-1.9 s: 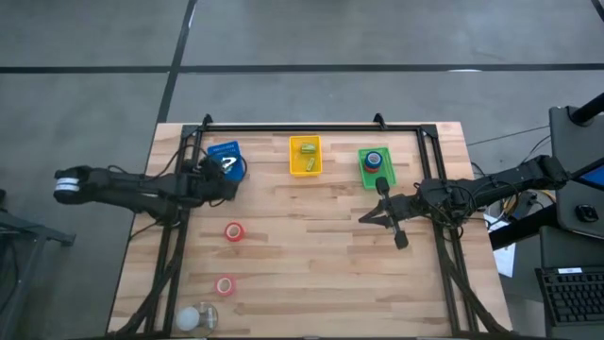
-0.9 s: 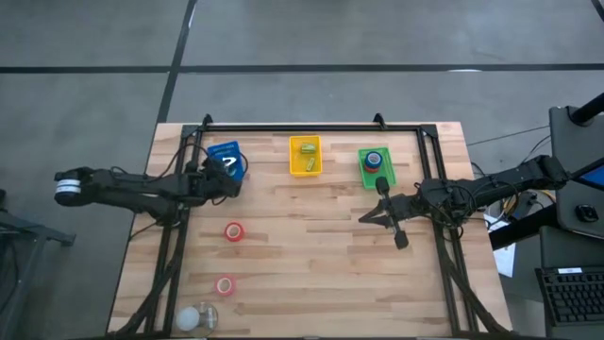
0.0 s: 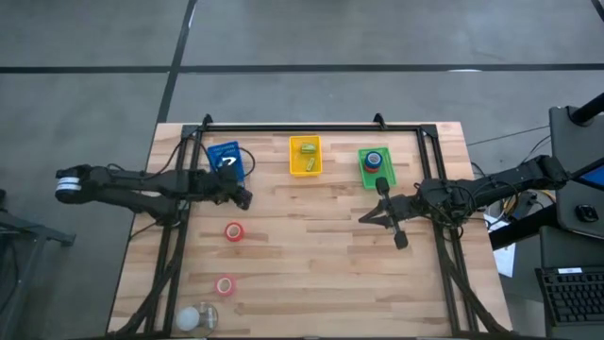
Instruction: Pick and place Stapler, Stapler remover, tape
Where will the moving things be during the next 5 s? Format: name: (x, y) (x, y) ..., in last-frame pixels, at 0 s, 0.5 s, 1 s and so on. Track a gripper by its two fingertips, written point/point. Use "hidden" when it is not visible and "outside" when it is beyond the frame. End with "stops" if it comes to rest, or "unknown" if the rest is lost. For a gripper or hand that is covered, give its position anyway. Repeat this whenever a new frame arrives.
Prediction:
red tape roll: (234, 231) (234, 231) (234, 231) (234, 231) (234, 231) (245, 226) (263, 216) (282, 199) (303, 197) (313, 192) (314, 187)
robot's left gripper: (244, 188)/(250, 191) (246, 215)/(252, 220) (227, 218)/(235, 224) (227, 223)/(235, 228) (226, 223)/(234, 227) (238, 219)/(239, 221) (262, 212)/(264, 213) (278, 193)/(280, 194) (299, 192)/(300, 193) (305, 177)/(307, 180) (305, 175)/(307, 178)
robot's right gripper: (359, 221)/(359, 221) (359, 221)/(359, 221) (359, 220)/(359, 220) (358, 219)/(358, 219) (358, 219)/(358, 219) (358, 219)/(358, 219) (358, 219)/(358, 219) (358, 219)/(358, 219) (355, 211)/(355, 211) (342, 202)/(344, 195) (327, 200)/(331, 187)

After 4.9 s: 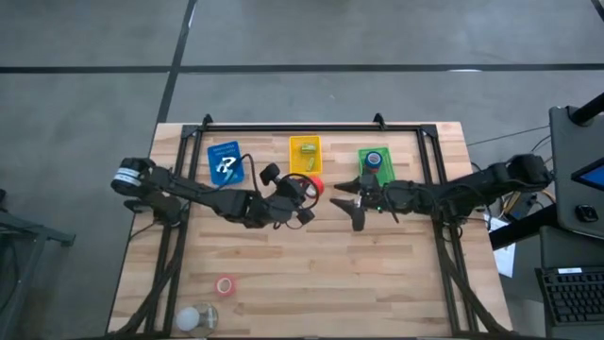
red tape roll: (314, 187) (314, 187) (313, 186) (315, 187) (336, 180) (366, 168) hidden hidden hidden hidden (384, 175)
robot's left gripper: (305, 175)/(307, 178) (304, 176)/(307, 178) (304, 176)/(306, 179) (304, 176)/(307, 180) (300, 174)/(310, 185) (301, 178)/(311, 189) (300, 178)/(310, 189) (301, 179)/(311, 190) (305, 188)/(313, 200) (293, 224)/(296, 237) (257, 246)/(260, 259)
robot's right gripper: (331, 199)/(334, 187) (315, 198)/(320, 184) (315, 192)/(317, 184) (315, 192)/(317, 186) (330, 189)/(332, 184) (372, 170)/(377, 167) (381, 173)/(387, 170) (381, 177)/(387, 173) (379, 177)/(388, 171) (376, 178)/(385, 169) (366, 183)/(374, 173)

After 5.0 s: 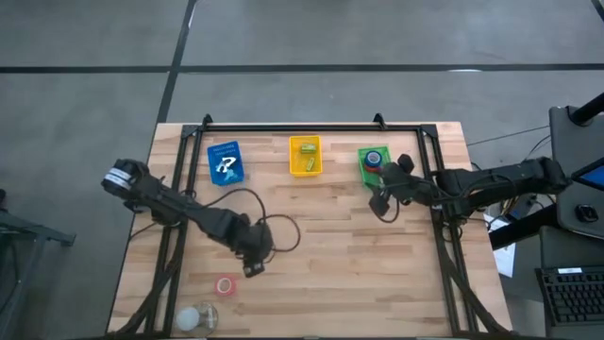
pink tape roll: (225, 285) hidden hidden hidden hidden (278, 226) (286, 214) (293, 204) (295, 201) (301, 196) hidden
robot's left gripper: (257, 246)/(260, 259) (226, 263)/(231, 276) (223, 271)/(228, 284) (222, 271)/(227, 281) (241, 261)/(242, 263) (274, 217)/(277, 220) (285, 198)/(288, 200) (287, 194)/(290, 196) stops
robot's right gripper: (366, 183)/(374, 173) (359, 188)/(366, 177) (354, 191)/(361, 180) (350, 191)/(356, 180) (344, 197)/(350, 186) (327, 210)/(331, 200) (311, 220)/(313, 207) (294, 221)/(298, 203) (293, 211)/(297, 201) (301, 204)/(303, 198) (342, 183)/(346, 178)

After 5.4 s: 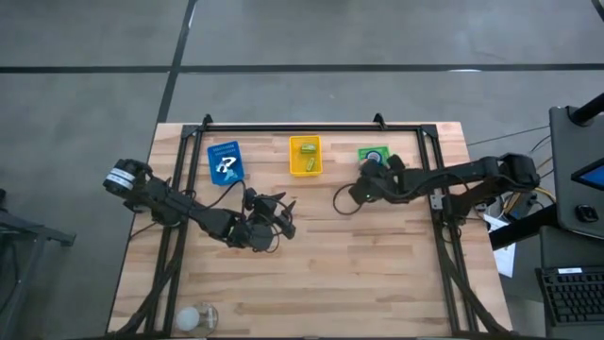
robot's left gripper: (284, 192)/(294, 199) (285, 193)/(294, 200) (285, 193)/(294, 200) (284, 193)/(293, 201) (284, 193)/(293, 201) (305, 208)/(305, 208) (297, 212)/(297, 212) (261, 204)/(261, 205) (249, 201)/(249, 202) (238, 218)/(238, 218) (245, 202)/(245, 202)
robot's right gripper: (363, 173)/(368, 169) (369, 176)/(374, 173) (367, 178)/(372, 175) (368, 175)/(377, 170) (366, 174)/(372, 169) (340, 205)/(340, 205) (362, 215)/(362, 215) (371, 214)/(371, 214) (376, 211)/(376, 211) (386, 209)/(386, 209) (386, 212)/(386, 212)

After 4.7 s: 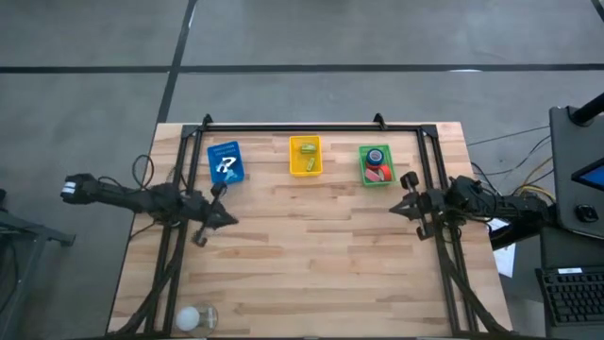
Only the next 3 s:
robot's left gripper: (240, 222)/(240, 222) (245, 201)/(245, 201) stops

